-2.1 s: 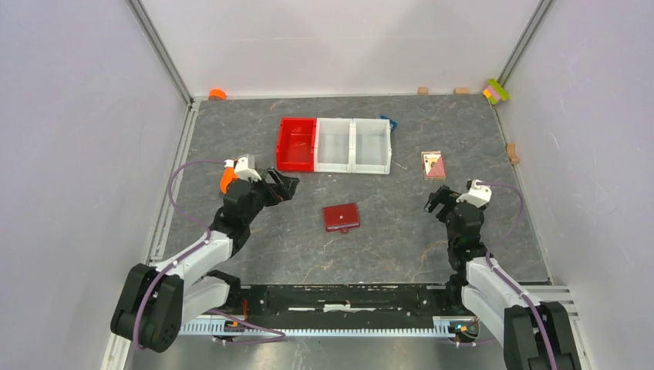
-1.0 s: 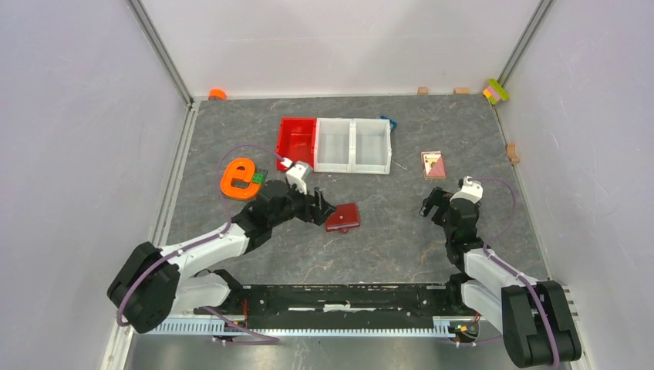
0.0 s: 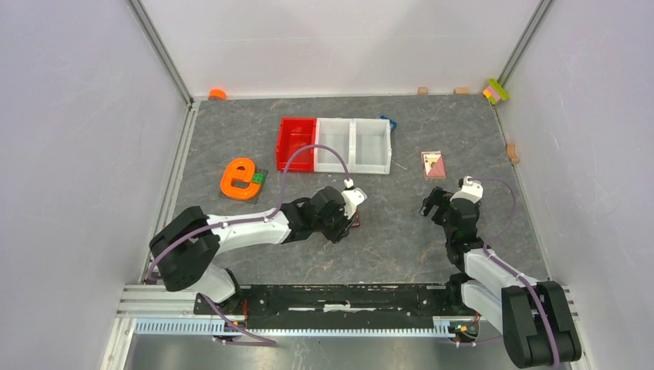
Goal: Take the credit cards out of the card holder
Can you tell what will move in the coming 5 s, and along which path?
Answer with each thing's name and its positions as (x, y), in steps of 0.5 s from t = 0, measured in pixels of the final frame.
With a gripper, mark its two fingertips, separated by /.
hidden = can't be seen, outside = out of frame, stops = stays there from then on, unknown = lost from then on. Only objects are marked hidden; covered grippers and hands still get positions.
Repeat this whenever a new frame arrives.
red card holder: (342, 217) (348, 219) (360, 218) (364, 218) (364, 218) (363, 217) (362, 217) (364, 214) (371, 210) stops
robot's left gripper: (343, 228)/(347, 233) (363, 220)/(363, 220) (361, 201)/(377, 211) (338, 209)/(357, 220) (339, 202)/(358, 211) (343, 203)/(361, 212) (347, 207)/(366, 217) (351, 213)/(369, 223) (344, 209)/(362, 216) stops
robot's right gripper: (427, 199)/(452, 208) (427, 198)/(452, 207) (415, 194)/(440, 199) (389, 209)/(405, 205) (383, 217)/(396, 214) (382, 208)/(382, 208) (377, 204)/(377, 204) (377, 205)/(377, 205) (382, 206)/(382, 206) stops

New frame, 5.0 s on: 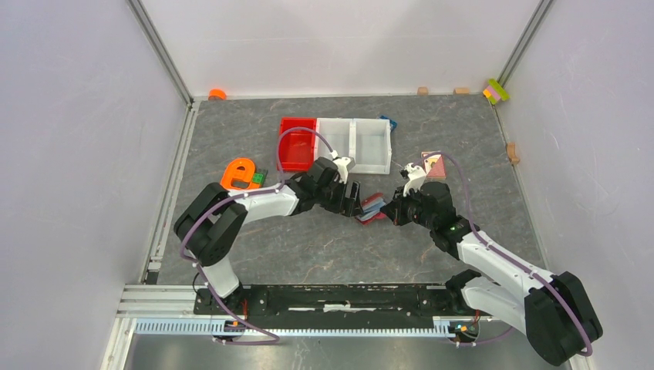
robot's left gripper: (343, 206)/(362, 212) (344, 206)/(363, 214) (351, 210)/(369, 218) (355, 210)/(370, 217) (358, 214)/(362, 216) (359, 215)/(362, 216) (358, 215)/(361, 215) (364, 207)/(365, 206) (360, 213)/(362, 212) (345, 208)/(356, 208) (341, 206)/(361, 212)
robot's right gripper: (382, 208)/(382, 208) (383, 211)/(383, 211) (381, 212)/(381, 212) (382, 211)/(382, 211) (393, 210)/(395, 209) (386, 216)/(411, 214) (379, 223)/(398, 226) (376, 222)/(389, 231) (391, 222)/(394, 225) (393, 208)/(393, 208) (387, 207)/(387, 207)

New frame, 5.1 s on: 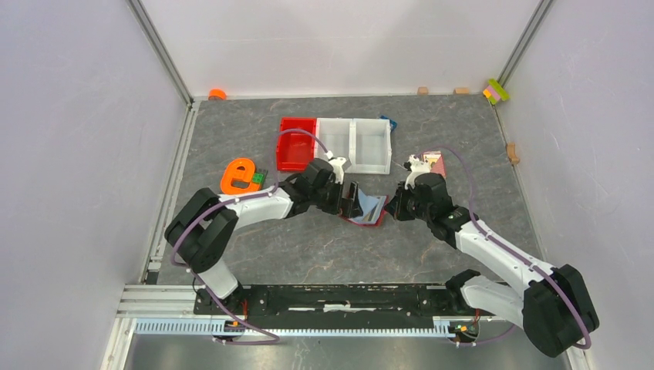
robot's left gripper: (341, 207)/(362, 213) (340, 208)/(362, 219) (333, 206)/(349, 213) (316, 200)/(336, 202) (332, 204)/(352, 206) (345, 210)/(354, 211) (353, 209)/(353, 209) (353, 210)/(353, 210) (346, 211)/(346, 211) (345, 214)/(345, 214) (344, 219)/(344, 219)
robot's right gripper: (386, 207)/(386, 207) (385, 210)/(385, 210) (385, 210)/(385, 210) (386, 211)/(386, 211) (385, 212)/(385, 212) (384, 213)/(384, 213) (386, 214)/(386, 214) (386, 214)/(396, 212) (383, 220)/(406, 219) (385, 226)/(391, 226) (388, 224)/(388, 224)

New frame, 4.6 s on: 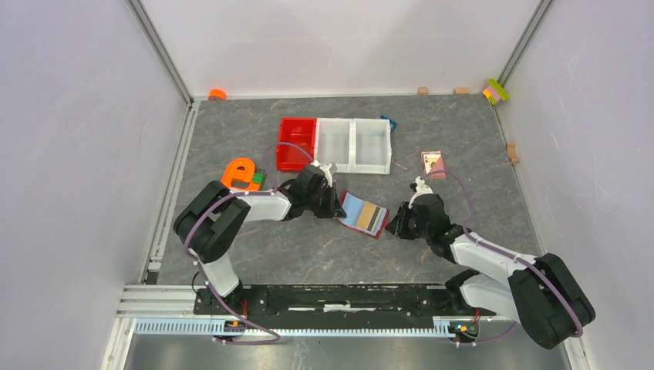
red card holder: (364, 215) (361, 216) (358, 216) (356, 215) (354, 203) (355, 190) (358, 189) (360, 190) (361, 194) (362, 199) (362, 204)
robot's left gripper: (345, 215)/(345, 215) (343, 219)/(344, 219) (345, 222)/(355, 221) (353, 222)/(353, 222) (353, 208)/(353, 208) (355, 194)/(355, 194) (358, 197)/(358, 197) (359, 198)/(359, 198) (359, 200)/(359, 200) (347, 207)/(353, 206) (338, 208)/(346, 209)
robot's right gripper: (387, 227)/(390, 227) (387, 225)/(387, 225) (384, 219)/(384, 219) (382, 220)/(387, 219) (375, 211)/(397, 208) (373, 205)/(387, 206) (374, 196)/(381, 197) (378, 193)/(385, 193) (382, 193)/(383, 192) (383, 199)/(383, 199) (384, 213)/(384, 213)

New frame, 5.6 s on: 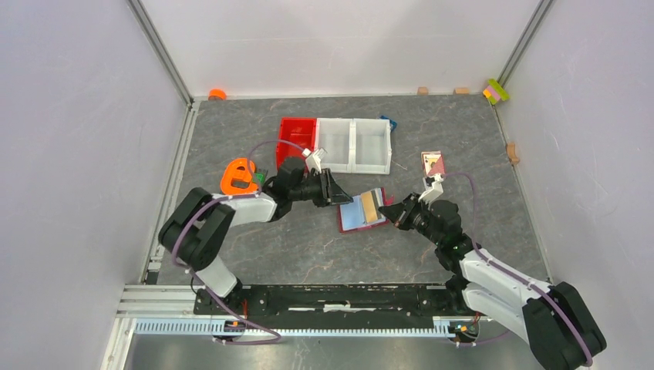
red card holder: (363, 211) (357, 216) (352, 219) (352, 218) (352, 218) (354, 220) (358, 219) (361, 215) (363, 209) (361, 208) (357, 203)
robot's left gripper: (350, 201)/(353, 200) (351, 210)/(354, 209) (344, 211)/(348, 211) (343, 208)/(347, 207) (342, 206)/(347, 206) (325, 212)/(338, 212) (328, 225)/(337, 223) (341, 221)/(341, 221) (340, 206)/(340, 206) (337, 206)/(337, 206) (334, 203)/(334, 203)
robot's right gripper: (381, 208)/(381, 208) (375, 216)/(375, 216) (366, 213)/(370, 212) (358, 212)/(369, 207) (361, 207)/(362, 207) (366, 209)/(367, 209) (367, 209)/(368, 208) (369, 205)/(370, 204) (371, 211)/(380, 209) (366, 208)/(379, 206) (365, 204)/(367, 204)

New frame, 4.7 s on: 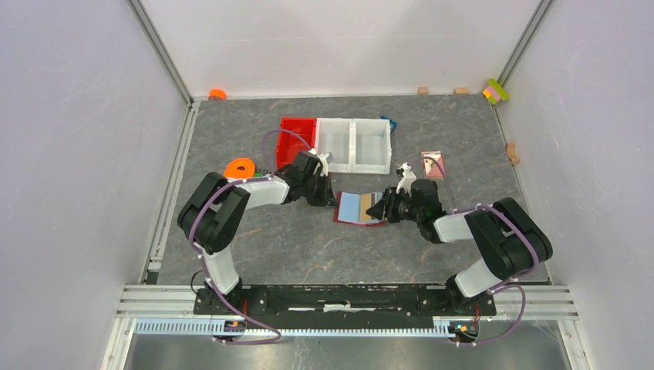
red card holder: (361, 208) (355, 201) (352, 200) (351, 200) (350, 201) stops
robot's left gripper: (336, 205)/(336, 205) (332, 202)/(332, 202) (328, 200)/(328, 200) (326, 200)/(326, 200) (326, 200)/(326, 200) (326, 200)/(326, 200) (325, 201)/(325, 201) (318, 195)/(320, 195) (314, 189)/(334, 193) (337, 201)/(346, 202) (342, 201)/(348, 201)
robot's right gripper: (368, 211)/(372, 211) (363, 202)/(365, 201) (358, 200)/(360, 200) (351, 205)/(366, 201) (362, 202)/(373, 200) (363, 201)/(368, 201) stops

